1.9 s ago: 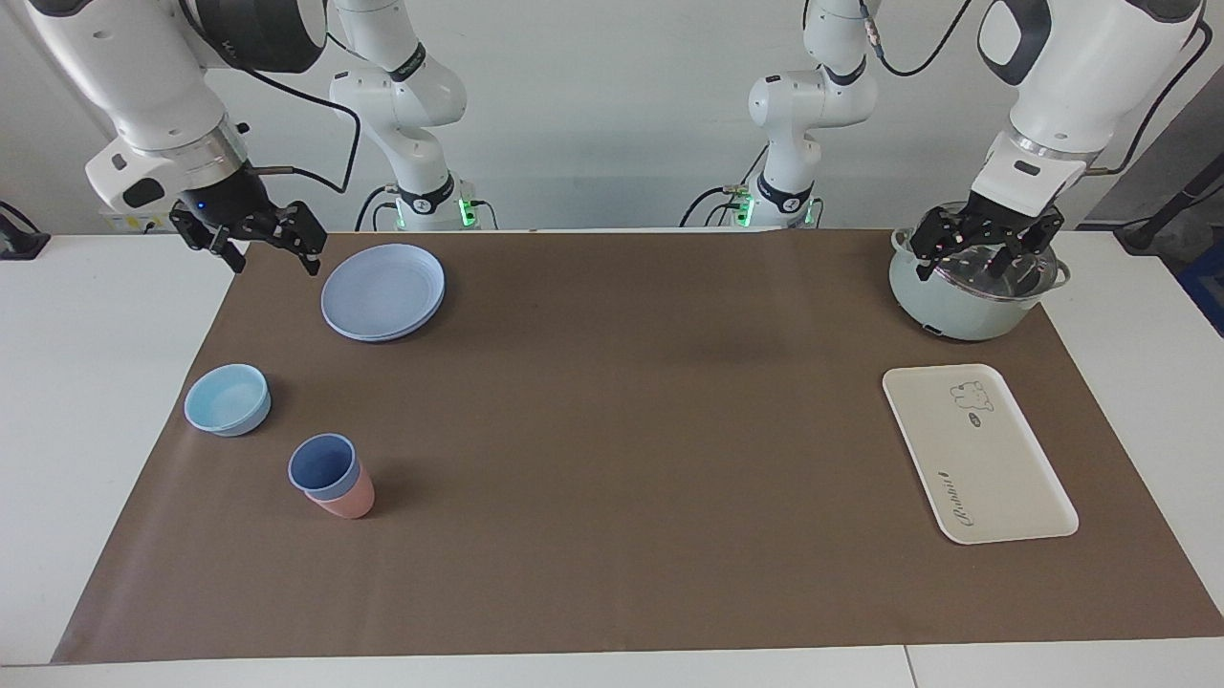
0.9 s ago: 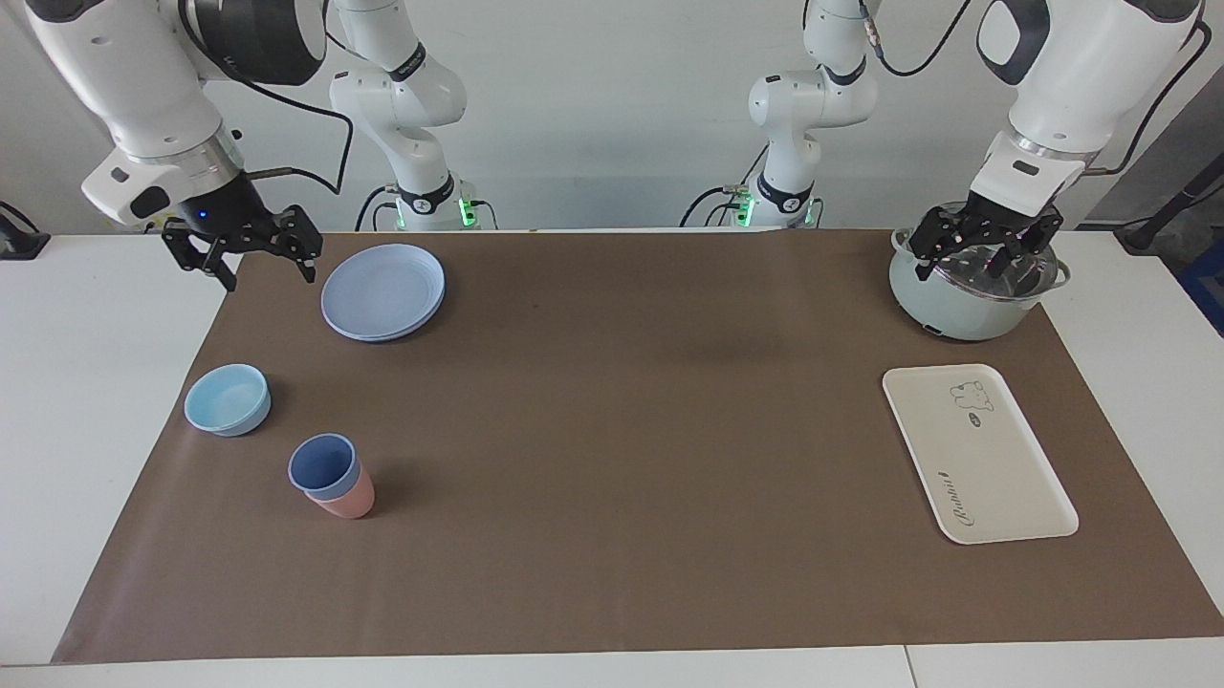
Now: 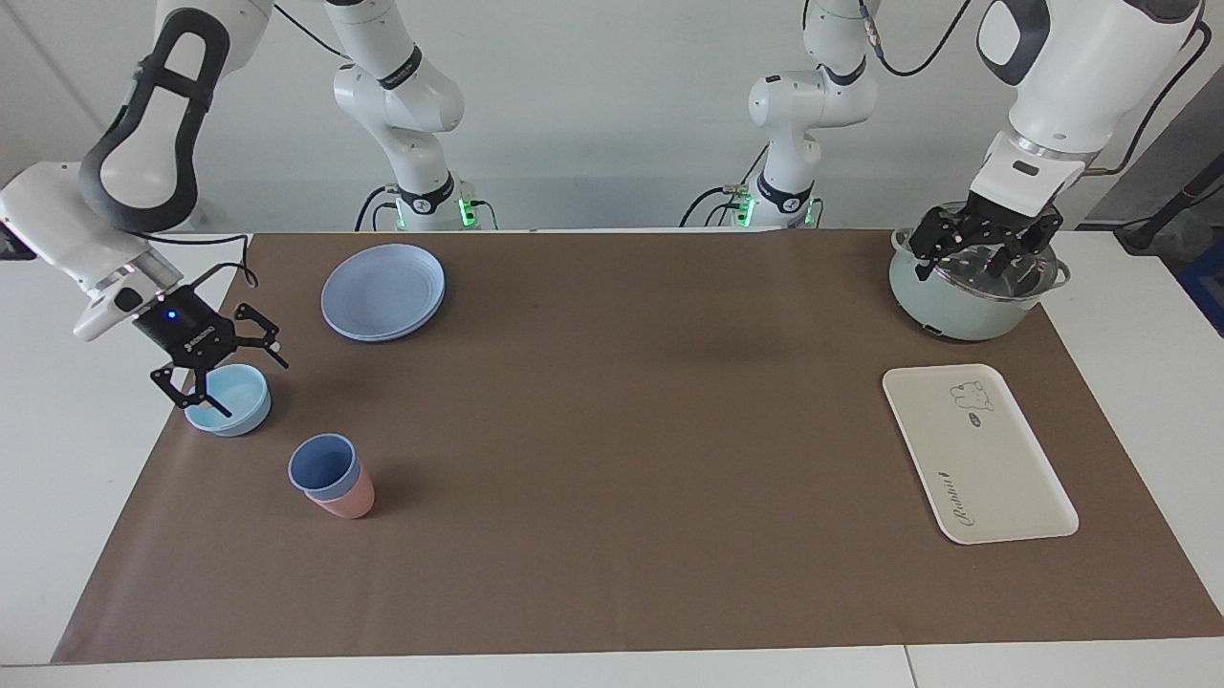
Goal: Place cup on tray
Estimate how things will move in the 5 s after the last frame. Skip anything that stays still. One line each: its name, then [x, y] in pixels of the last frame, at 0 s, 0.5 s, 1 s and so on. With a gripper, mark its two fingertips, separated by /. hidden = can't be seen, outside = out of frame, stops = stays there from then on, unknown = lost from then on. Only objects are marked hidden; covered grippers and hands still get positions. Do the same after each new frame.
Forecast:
blue cup: [329, 474] [329, 474] [329, 474] [328, 475] [327, 478] [330, 478] [334, 476] [337, 473] [332, 469] [350, 422] [424, 356]
pink cup: [337, 484] [337, 484] [337, 484] [337, 484] [337, 486] [339, 486] [343, 485] [343, 483] [339, 479] [352, 428] [418, 360]
robot's left gripper: [926, 275]/[993, 271] [926, 275]/[993, 271] [923, 274]/[991, 272] [922, 274]/[990, 272] [922, 274]/[989, 272] [922, 274]/[989, 272] [923, 274]/[990, 271] [924, 274]/[991, 271] [924, 275]/[991, 272] [890, 278]/[945, 283] [775, 300]/[813, 319]
robot's right gripper: [232, 413]/[285, 369] [265, 459]/[314, 414] [285, 487]/[333, 441] [301, 499]/[349, 452] [300, 505]/[349, 460] [310, 511]/[358, 465] [321, 512]/[368, 465] [335, 513]/[378, 469] [331, 514]/[374, 472] [334, 464]/[383, 423] [398, 392]/[443, 353]

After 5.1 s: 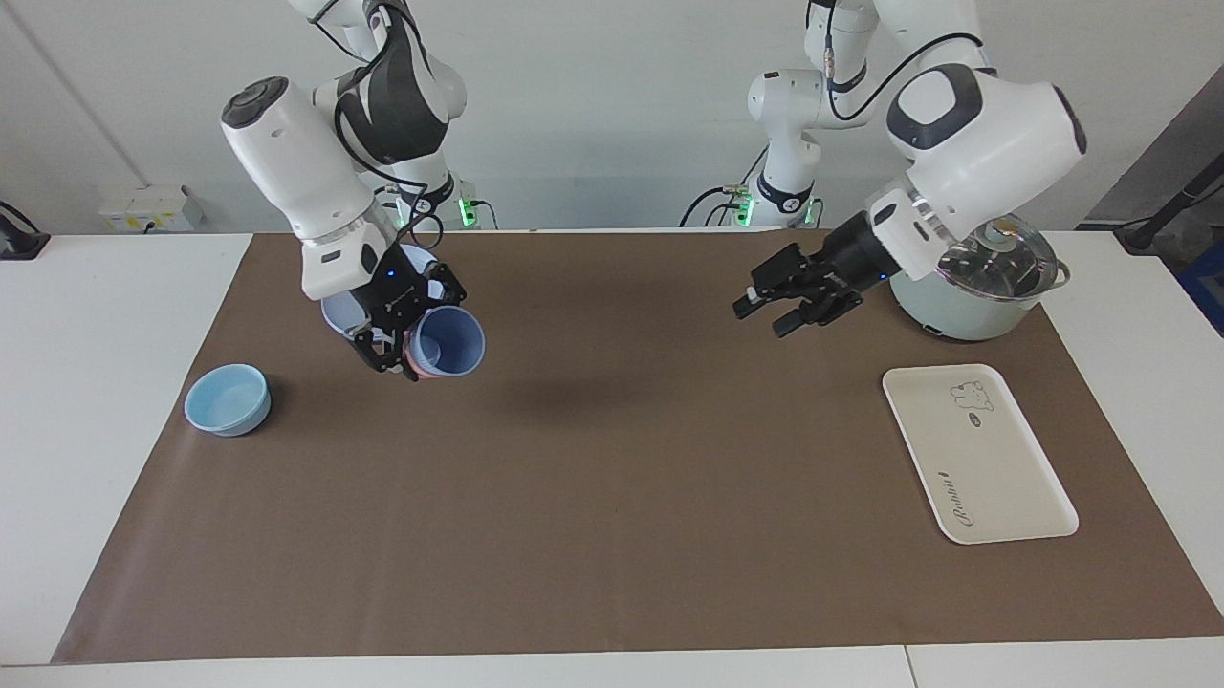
blue cup: [442, 342] [508, 311] [514, 306] [514, 306] [514, 305] [536, 312] [618, 345] [854, 434] [1023, 440] [1016, 445] [1017, 450]
pink cup: [434, 346] [496, 314] [499, 310] [499, 310] [498, 309] [495, 308] [494, 310] [467, 329] [383, 374] [359, 432] [346, 460]
robot's left gripper: [741, 312]/[777, 330] [621, 323]/[654, 338] [554, 313]/[587, 326] [522, 298]/[553, 311] [531, 308]/[538, 311] [538, 310]/[542, 311] [647, 350]/[651, 351] [893, 431]/[897, 431] [1059, 432]/[1063, 431] [1044, 440]/[1048, 440] [1043, 448]/[1047, 447]
robot's right gripper: [416, 378]/[458, 339] [481, 341]/[515, 304] [481, 337]/[515, 300] [481, 337]/[514, 300] [477, 338]/[511, 301] [478, 337]/[512, 300] [480, 339]/[514, 302] [450, 359]/[490, 321] [370, 407]/[413, 362] [349, 465]/[391, 419] [337, 491]/[376, 447]

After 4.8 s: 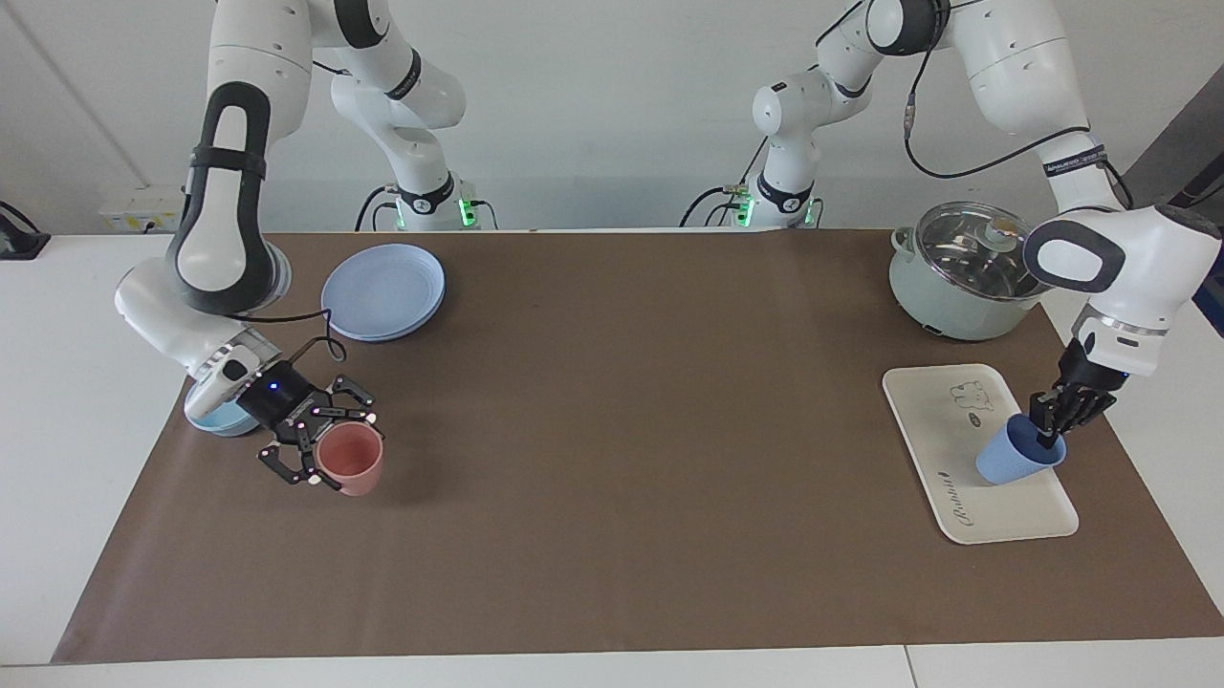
pink cup: [350, 459] [339, 464] [333, 470] [335, 477] stops
robot's left gripper: [1047, 445]/[1051, 444] [1036, 448]/[1057, 446] [1031, 411]/[1084, 409] [914, 339]/[979, 336] [902, 274]/[965, 271] [917, 264]/[981, 261] [918, 253]/[981, 250] [914, 259]/[977, 256] [909, 271]/[971, 268] [910, 275]/[970, 272] [918, 288]/[981, 285]
robot's right gripper: [343, 488]/[383, 443] [330, 488]/[368, 444] [327, 495]/[366, 451] [325, 504]/[366, 461] [328, 506]/[368, 464] [321, 508]/[367, 460] [319, 505]/[365, 455] [295, 485]/[345, 434] [256, 423]/[310, 372] [296, 380]/[358, 338] [291, 310]/[365, 290]

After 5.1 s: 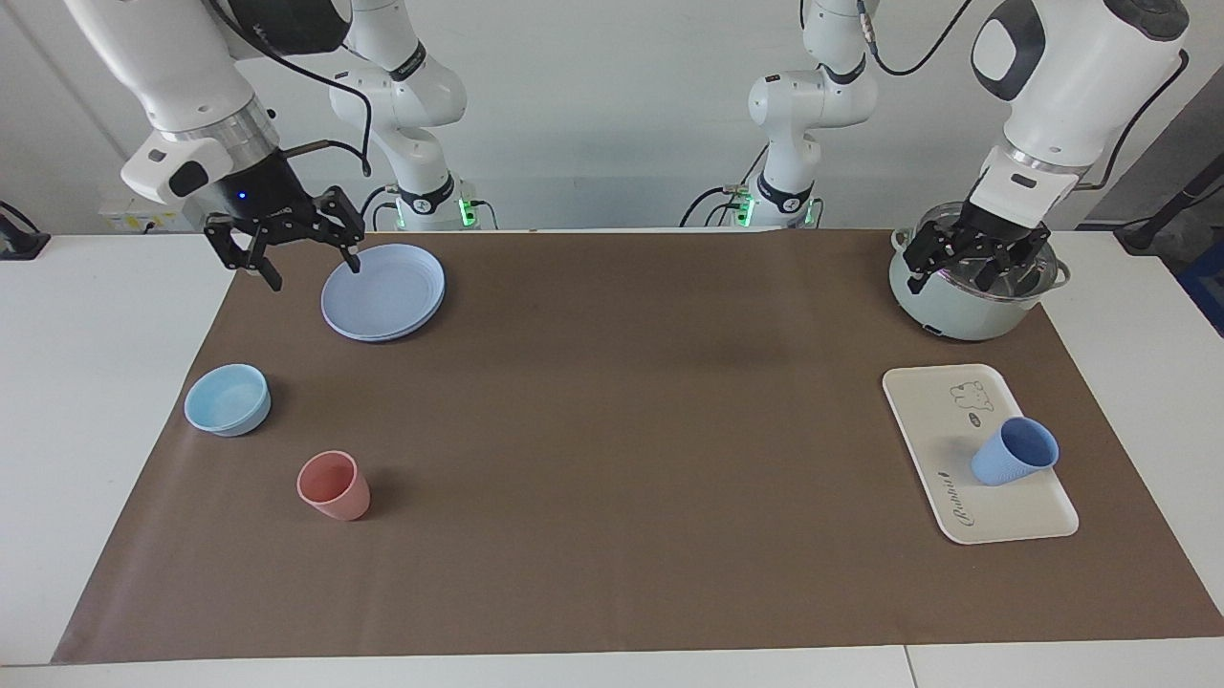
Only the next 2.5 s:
robot's right gripper: [282, 290]/[356, 273] [255, 251]/[325, 246] [247, 248]/[319, 244] [229, 242]/[303, 240] stops

